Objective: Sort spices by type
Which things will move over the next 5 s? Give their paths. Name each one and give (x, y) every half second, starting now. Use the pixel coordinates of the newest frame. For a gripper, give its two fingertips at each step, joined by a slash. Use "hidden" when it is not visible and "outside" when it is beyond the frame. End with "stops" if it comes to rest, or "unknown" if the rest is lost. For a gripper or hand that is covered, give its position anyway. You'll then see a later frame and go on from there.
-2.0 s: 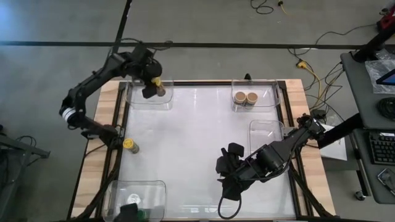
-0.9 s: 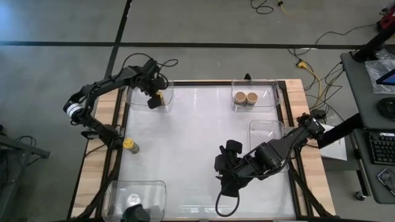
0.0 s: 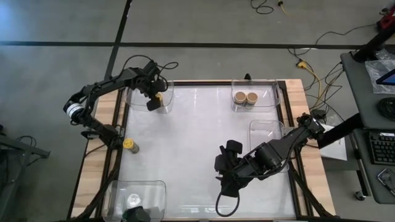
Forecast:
yellow-lidded spice jar: (131, 146) (131, 146) (131, 146) (131, 146) (131, 146) (131, 145) (133, 144) (134, 143) (139, 124) (145, 100) (150, 96)
robot's left gripper: (158, 95)/(160, 102) (158, 93)/(160, 102) (152, 100)/(154, 109) (139, 132)/(142, 142) (129, 138)/(137, 147) (125, 139)/(134, 147) (124, 143)/(133, 149) (127, 144)/(134, 148) (136, 113)/(143, 118) (140, 87)/(142, 95) (140, 91)/(141, 99)
robot's right gripper: (217, 177)/(219, 161) (218, 176)/(220, 160) (220, 172)/(221, 155) (214, 164)/(218, 146) (214, 165)/(217, 146) (214, 165)/(217, 147) (215, 165)/(217, 147) (222, 166)/(221, 148) (239, 152)/(237, 134) (241, 149)/(241, 133) (240, 148)/(240, 132)

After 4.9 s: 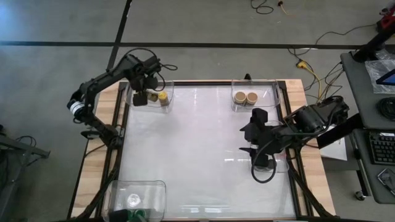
robot's left gripper: (140, 89)/(141, 97) (142, 88)/(143, 96) (146, 93)/(146, 100) (147, 95)/(148, 104) (146, 96)/(147, 104) (159, 76)/(163, 86) (167, 80)/(170, 84) (167, 87)/(167, 87) (166, 94)/(166, 94) (164, 94)/(164, 94) (173, 90)/(173, 91)

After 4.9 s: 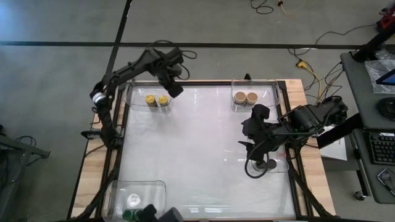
robot's left gripper: (170, 88)/(170, 88) (177, 97)/(177, 97) (173, 91)/(173, 91) (173, 83)/(173, 83) (178, 102)/(178, 102) (167, 125)/(167, 125) (161, 132)/(161, 132) (159, 128)/(159, 128) (153, 128)/(153, 128) (152, 132)/(152, 132) (156, 134)/(156, 134)
robot's right gripper: (239, 141)/(242, 125) (239, 141)/(241, 124) (239, 140)/(241, 125) (239, 141)/(241, 124) (222, 148)/(222, 132) (207, 135)/(208, 127) (202, 115)/(202, 115) (214, 115)/(214, 114) (238, 119)/(238, 118) (255, 127)/(255, 126) (250, 131)/(250, 131)

